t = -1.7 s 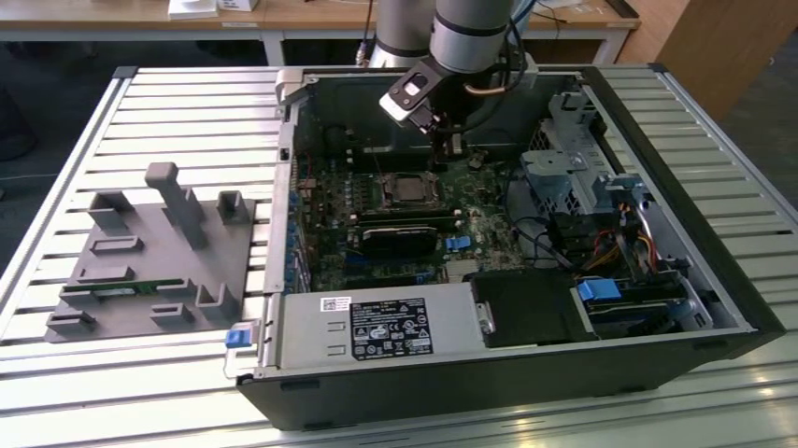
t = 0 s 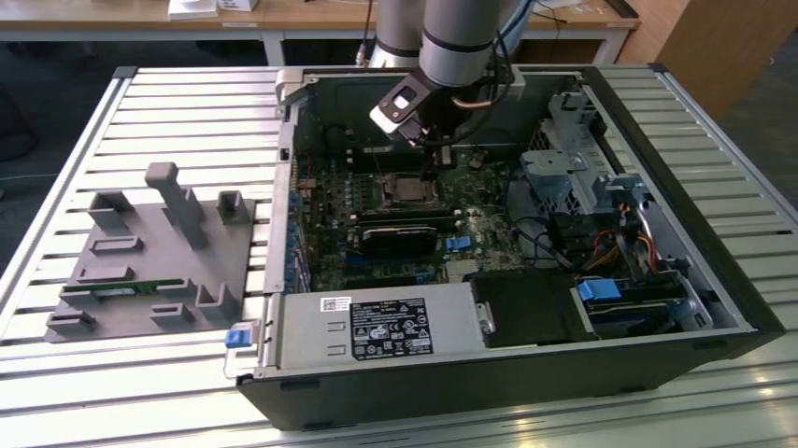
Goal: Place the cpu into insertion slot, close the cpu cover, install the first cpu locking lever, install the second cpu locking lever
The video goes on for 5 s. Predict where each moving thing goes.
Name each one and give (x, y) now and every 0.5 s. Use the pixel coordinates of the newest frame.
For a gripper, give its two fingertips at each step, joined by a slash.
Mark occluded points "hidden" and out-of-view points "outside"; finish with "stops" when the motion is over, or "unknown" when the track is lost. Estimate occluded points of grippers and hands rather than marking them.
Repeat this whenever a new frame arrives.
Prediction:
metal cpu locking lever: (433, 188) (430, 188) (428, 189) (427, 189) (424, 191) (421, 191) (419, 193) stops
gripper: (428, 185)/(428, 184) (422, 187)/(422, 186) (420, 187)/(420, 187) (419, 188)/(419, 187) (415, 188)/(415, 187) (410, 188)/(409, 187) (405, 189)/(405, 188) (403, 191)/(403, 190) stops

